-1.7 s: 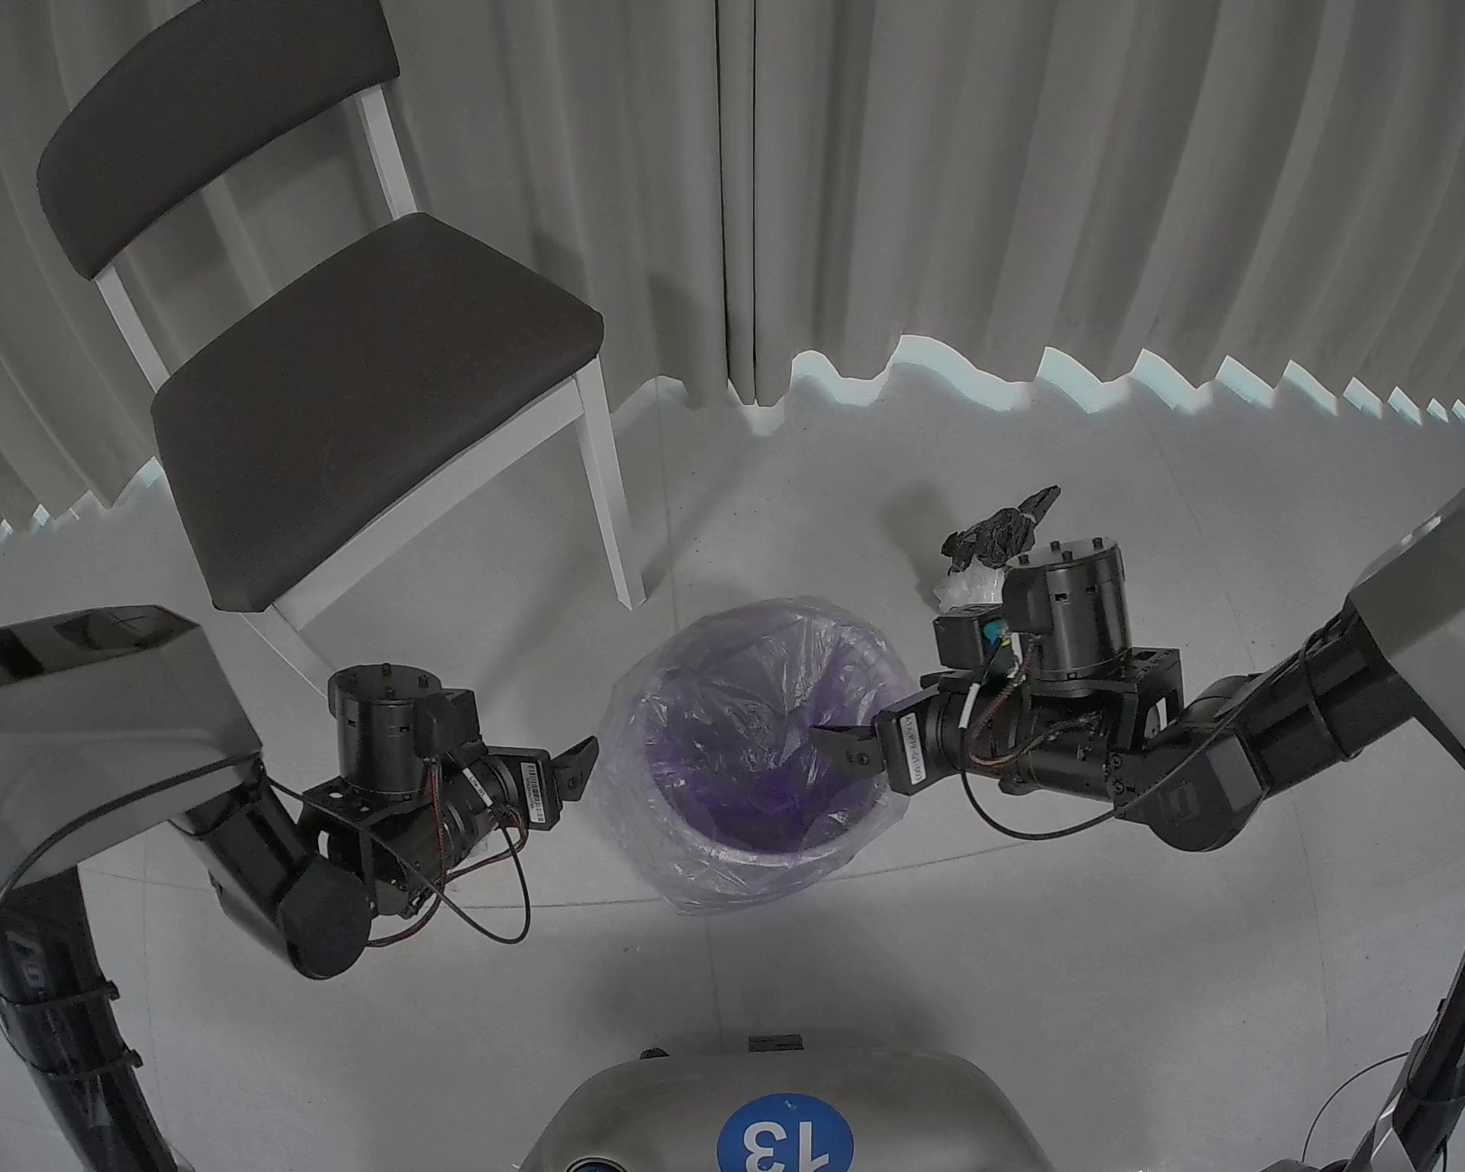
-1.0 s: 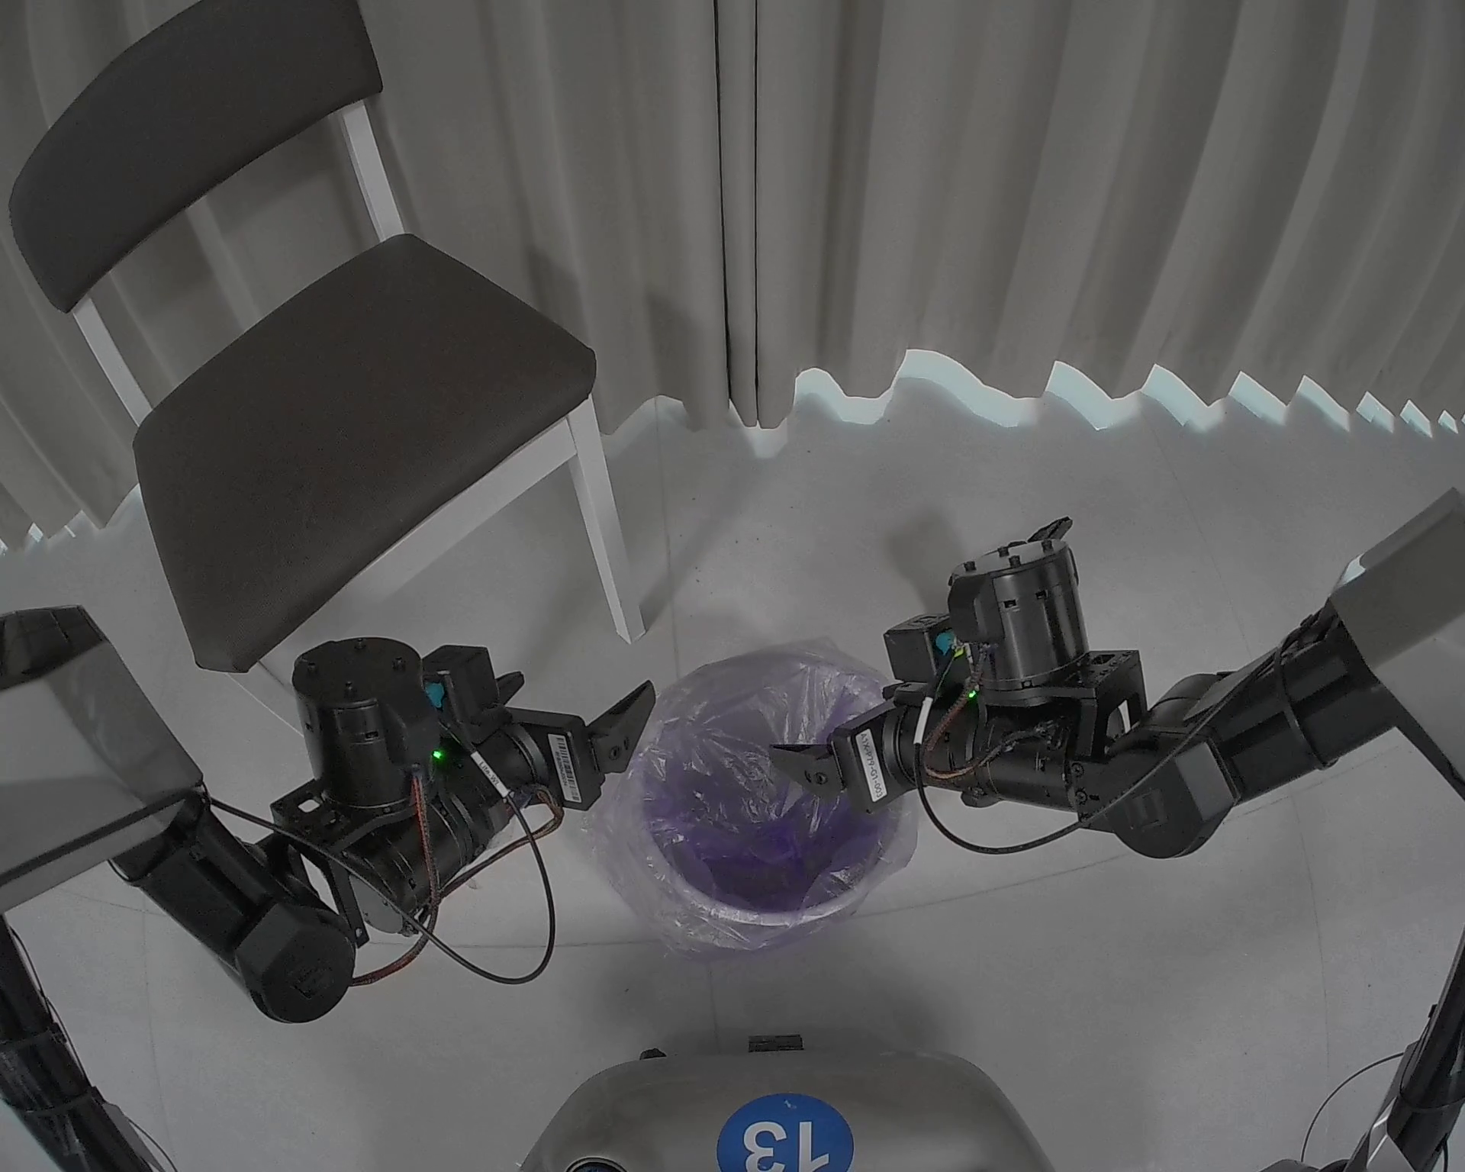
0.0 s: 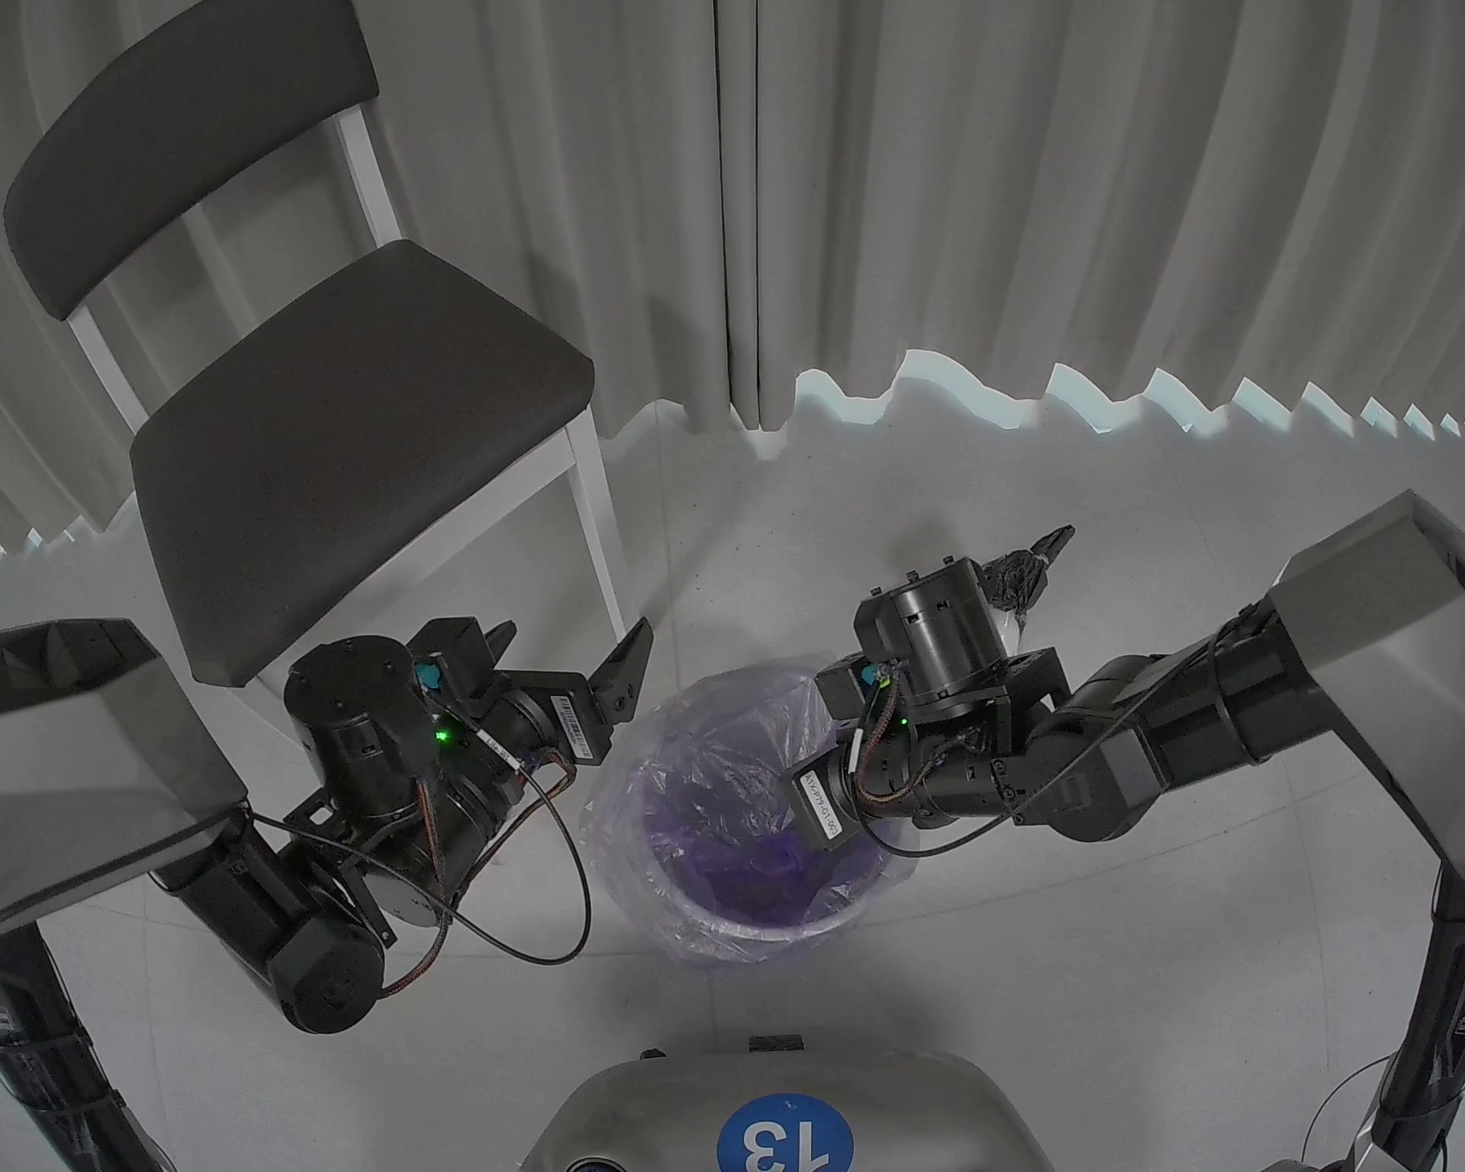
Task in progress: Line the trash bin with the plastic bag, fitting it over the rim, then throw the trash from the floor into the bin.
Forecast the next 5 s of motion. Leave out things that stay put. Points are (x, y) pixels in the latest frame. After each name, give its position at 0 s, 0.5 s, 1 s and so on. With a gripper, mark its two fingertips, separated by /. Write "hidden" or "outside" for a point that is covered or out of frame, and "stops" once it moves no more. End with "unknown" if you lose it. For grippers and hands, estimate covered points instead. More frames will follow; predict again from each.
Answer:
purple plastic bag: (748, 810) (749, 831) (750, 851) (750, 862) (748, 851) (748, 826) (748, 803) (749, 788) (751, 780) (756, 758) (758, 742)
round trash bin: (762, 813) (764, 834) (766, 855) (767, 868) (767, 857) (766, 832) (765, 806) (765, 791) (765, 784) (765, 757) (767, 735)
black and white crumpled trash: (1000, 609) (1002, 624) (1004, 639) (1005, 648) (1004, 640) (1001, 623) (997, 605) (995, 595) (994, 591) (992, 574) (987, 561)
robot's left gripper: (520, 634)/(649, 638) (528, 636)/(658, 639) (518, 635)/(649, 637) (512, 636)/(643, 639) (505, 658)/(635, 668) (497, 651)/(628, 662) stops
robot's right gripper: (792, 782)/(797, 779) (777, 800)/(782, 796) (748, 842)/(753, 839) (746, 845)/(750, 843) (748, 852)/(752, 850) (742, 844)/(746, 842) (741, 823)/(745, 820) (736, 836)/(740, 834) (734, 794)/(738, 792) (724, 763)/(729, 762) (729, 754)/(733, 752)

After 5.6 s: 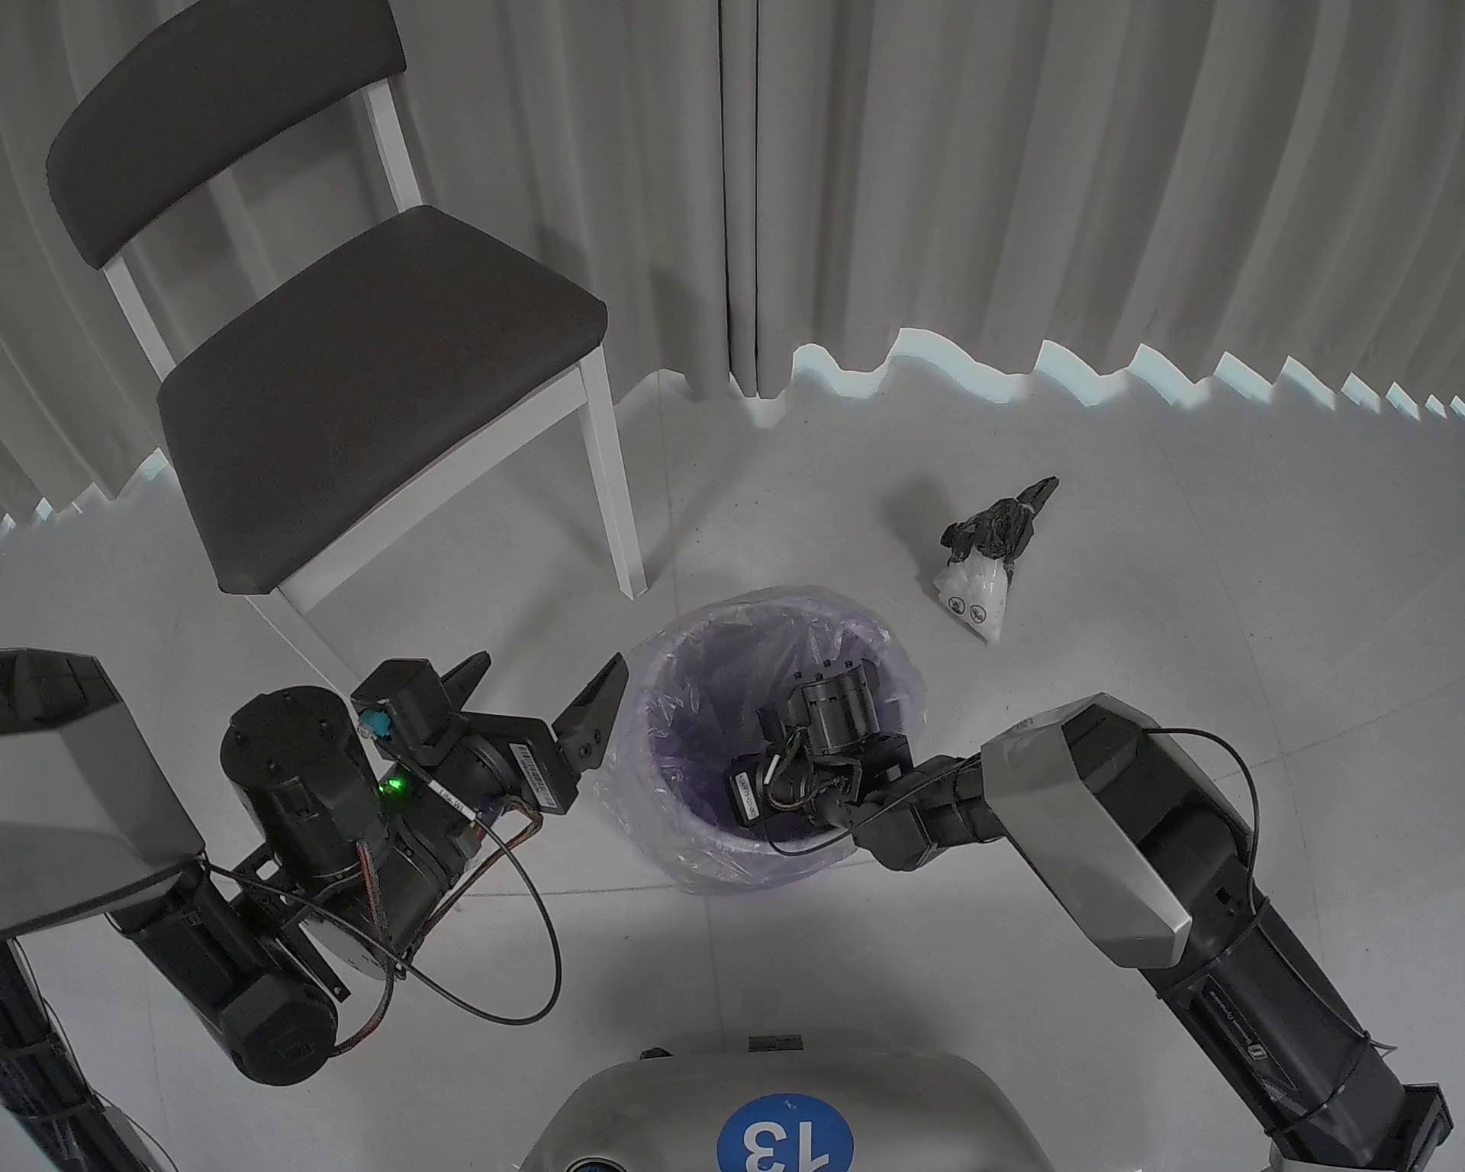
purple plastic bag: (765, 739) (766, 745) (762, 749) (760, 749) (760, 749) (760, 749) (760, 749) (760, 749) (761, 770) (762, 805) (763, 834)
round trash bin: (771, 732) (776, 740) (776, 744) (776, 744) (776, 744) (776, 744) (776, 744) (776, 744) (777, 768) (779, 809) (781, 842)
black and white crumpled trash: (987, 556) (987, 556) (987, 556) (987, 556) (987, 556) (987, 556) (987, 556) (987, 556) (990, 572) (997, 598) (1001, 619)
robot's left gripper: (493, 665)/(623, 674) (493, 668)/(623, 675) (496, 671)/(625, 678) (491, 677)/(619, 682) (501, 669)/(629, 678) (502, 649)/(635, 671) (475, 623)/(614, 648) (366, 598)/(515, 627) (238, 634)/(381, 679) (230, 629)/(371, 672) (242, 613)/(385, 650)
robot's right gripper: (737, 771)/(741, 769) (730, 787)/(734, 785) (732, 789)/(735, 788) (731, 747)/(736, 746) (761, 736)/(766, 735) (837, 671)/(909, 648) (1001, 627)/(1113, 599) (1113, 638)/(1221, 612) (1187, 662)/(1287, 641) (1167, 664)/(1267, 654) (1161, 677)/(1262, 669)

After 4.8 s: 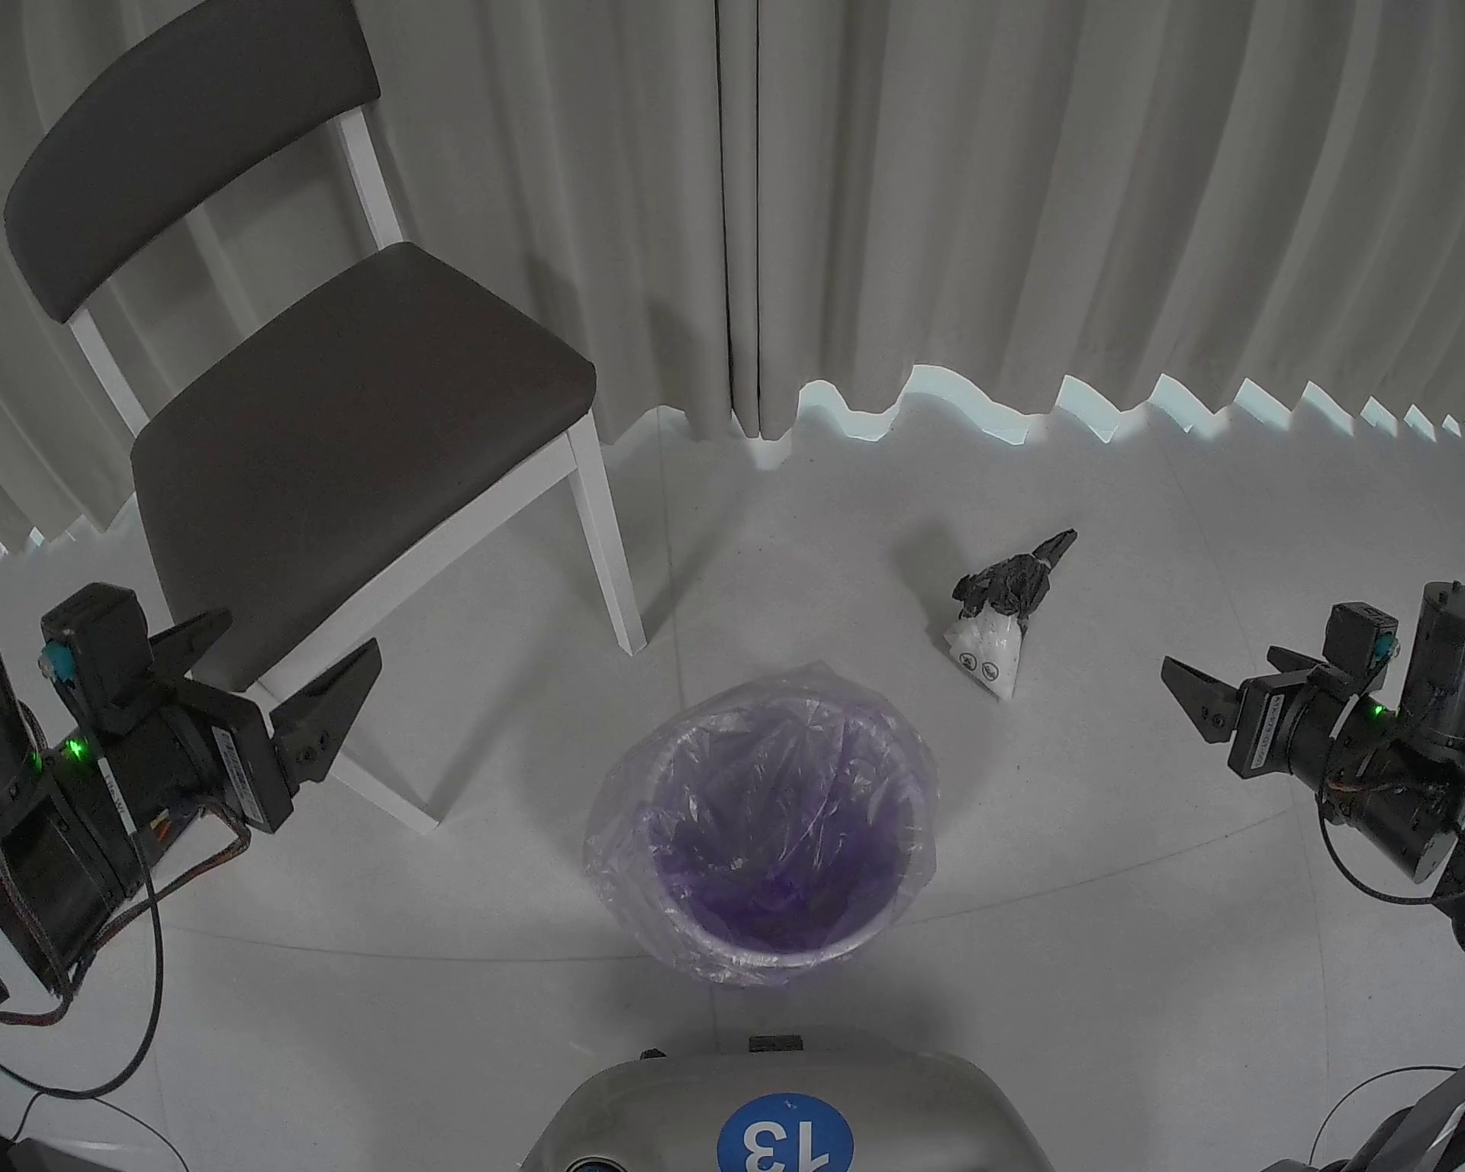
purple plastic bag: (762, 826) (763, 846) (764, 865) stops
round trash bin: (781, 833) (782, 854) (784, 875) (785, 888) stops
black and white crumpled trash: (1000, 613) (1003, 628) (1006, 642) (1007, 650) (1007, 650) (1007, 650) (1007, 650) (1007, 650) (1007, 650) (1016, 657) (1035, 611)
robot's left gripper: (235, 624)/(378, 664) (245, 618)/(388, 654) (200, 565)/(336, 589) (156, 535)/(282, 548) (170, 548)/(298, 566) (185, 551)/(314, 573) (190, 555)/(321, 585) (196, 540)/(329, 573) (199, 553)/(330, 585) (205, 563)/(337, 596) (210, 589)/(343, 625)
robot's right gripper: (1166, 671)/(1266, 662) (1137, 656)/(1235, 662) (1086, 576)/(1182, 585) (1044, 533)/(1129, 563) (1037, 525)/(1108, 569) (1047, 532)/(1114, 578) (1024, 572)/(1085, 621) (1011, 596)/(1070, 646) (1003, 619)/(1063, 666) (1033, 653)/(1036, 655) (1047, 583)/(1049, 586)

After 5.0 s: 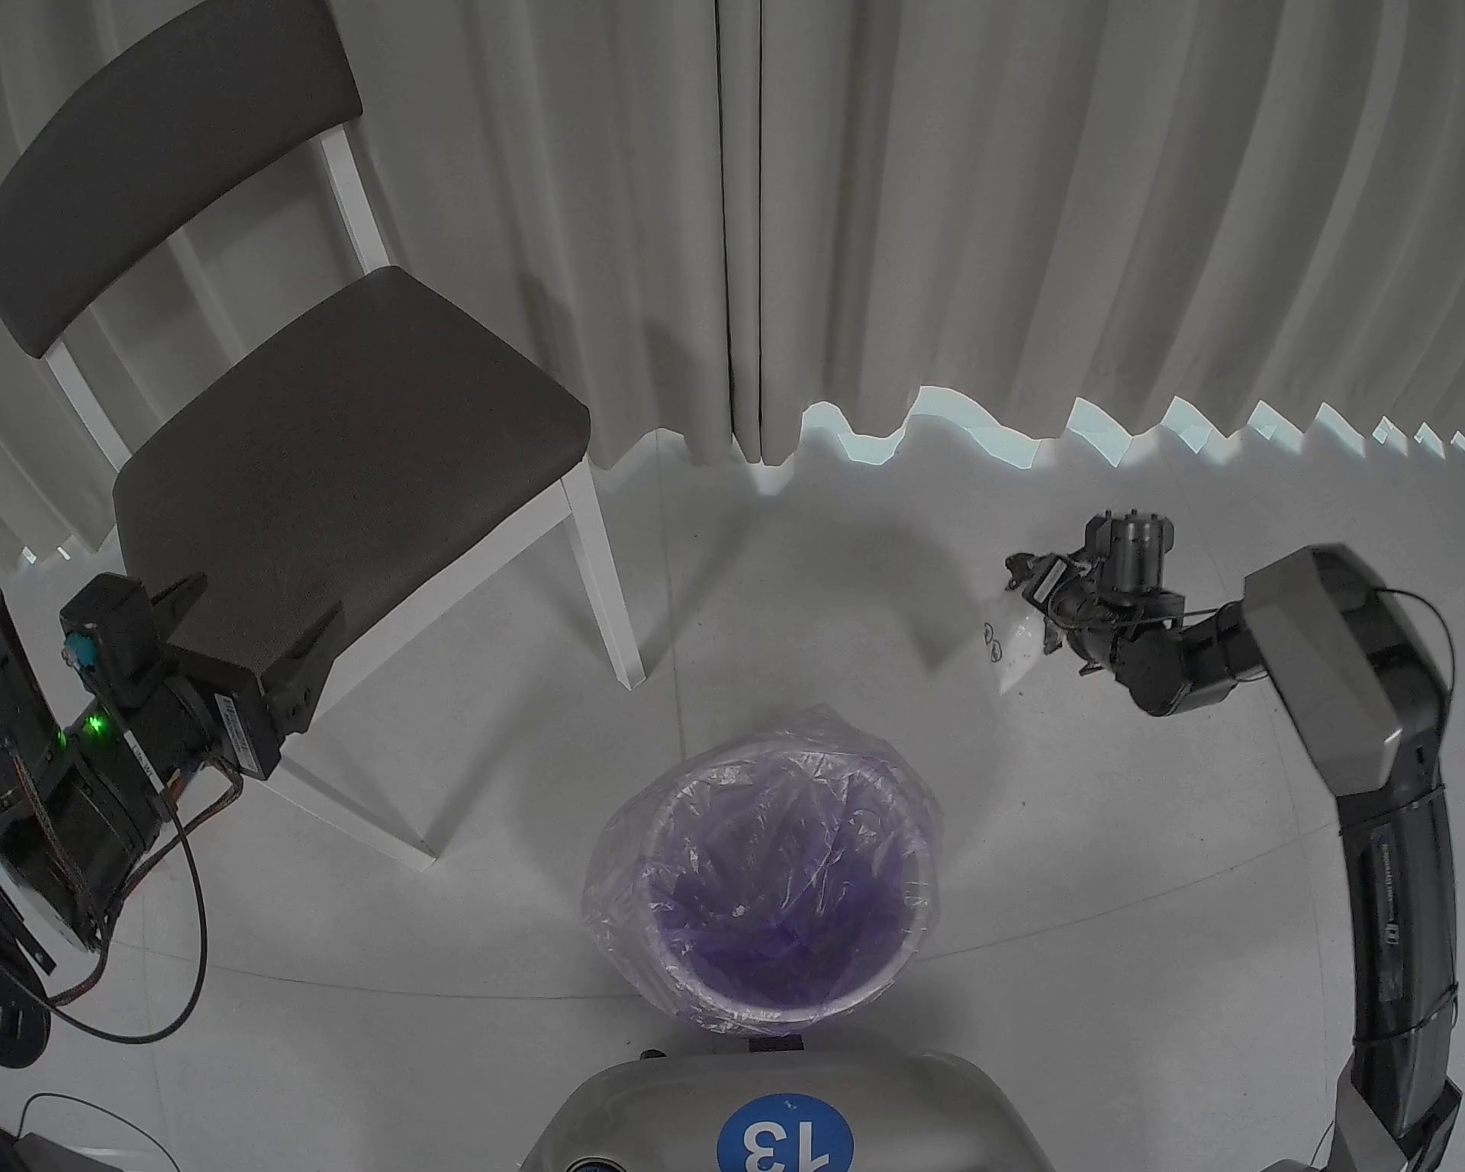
black and white crumpled trash: (1035, 611) (922, 653) (834, 737) (783, 886) (786, 901) (788, 907) (784, 915) (781, 922) (783, 916) stops
robot's left gripper: (210, 589)/(343, 625) (236, 609)/(373, 647) (280, 646)/(419, 686) (295, 665)/(433, 708) (308, 671)/(448, 717) (311, 673)/(452, 720) (309, 672)/(449, 718) (311, 674)/(451, 720) (311, 671)/(451, 716) (309, 670)/(449, 715) (325, 715)/(461, 761)
robot's right gripper: (1047, 583)/(1049, 586) (978, 473)/(983, 476) (866, 822)/(873, 820) (801, 909)/(807, 907) (803, 908)/(808, 906) (791, 927)/(796, 926) (781, 927)/(786, 925) (779, 927)/(784, 925) (775, 917)/(786, 913) (746, 936)/(843, 897) (773, 905)/(884, 854)

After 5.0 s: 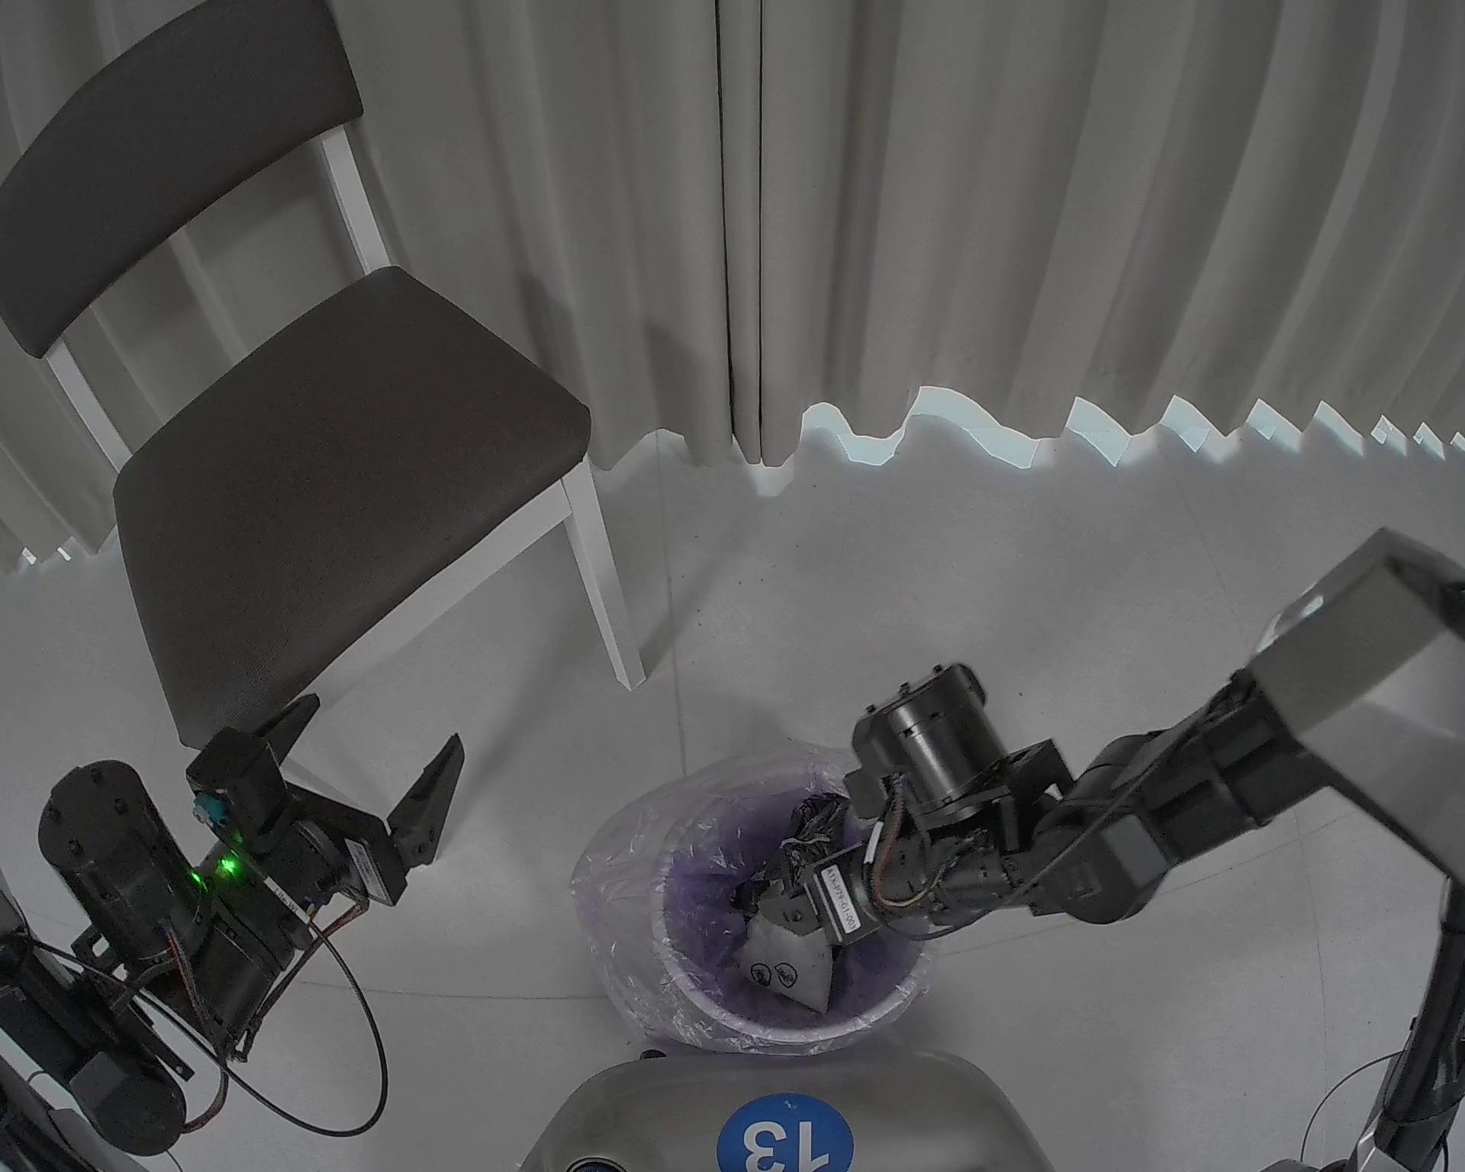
purple plastic bag: (765, 904) (767, 902) (773, 902) (789, 900) (793, 897) (790, 880) (787, 850) (787, 841) (787, 832) stops
round trash bin: (794, 906) (794, 906) (794, 906) (794, 906) (794, 906) (793, 886) (792, 852) (792, 842) (792, 832) stops
black and white crumpled trash: (790, 906) (790, 906) (790, 906) (790, 906) (790, 906) (789, 888) (787, 857) (787, 849) (787, 841) stops
robot's left gripper: (325, 715)/(461, 761) (436, 835)/(553, 887) (513, 854)/(616, 892) (549, 850)/(638, 884) (548, 820)/(639, 845) (491, 824)/(591, 858) (455, 728)/(572, 771) (314, 516)/(449, 548) outside outside outside
robot's right gripper: (773, 905)/(884, 854) (942, 792)/(1070, 730) (1071, 776)/(1187, 713) (1106, 755)/(1217, 695) (1108, 759)/(1214, 701) (1114, 764)/(1219, 709) (1159, 684)/(1260, 657) (1284, 424)/(1375, 440) outside stops

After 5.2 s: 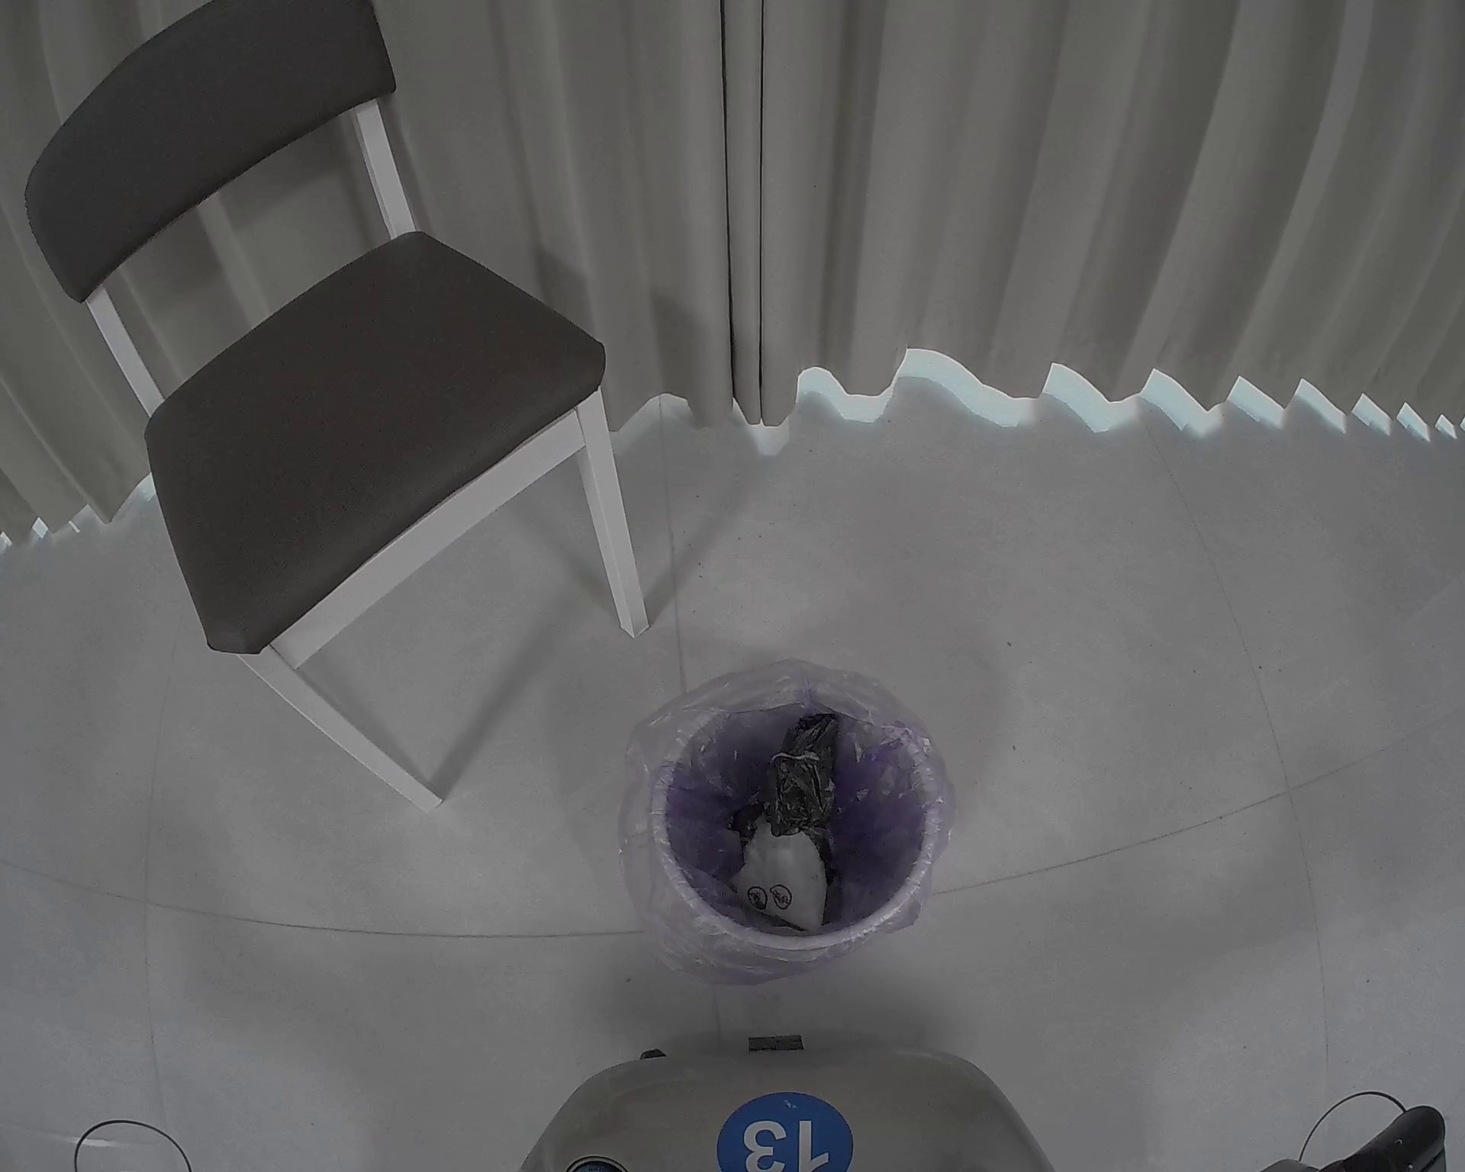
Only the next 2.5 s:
robot's left gripper: outside outside/(3, 923) (80, 984)/(185, 1040) stops
robot's right gripper: outside outside outside (1413, 949)/outside (1383, 981)/(1457, 932) (1373, 992)/(1453, 931)

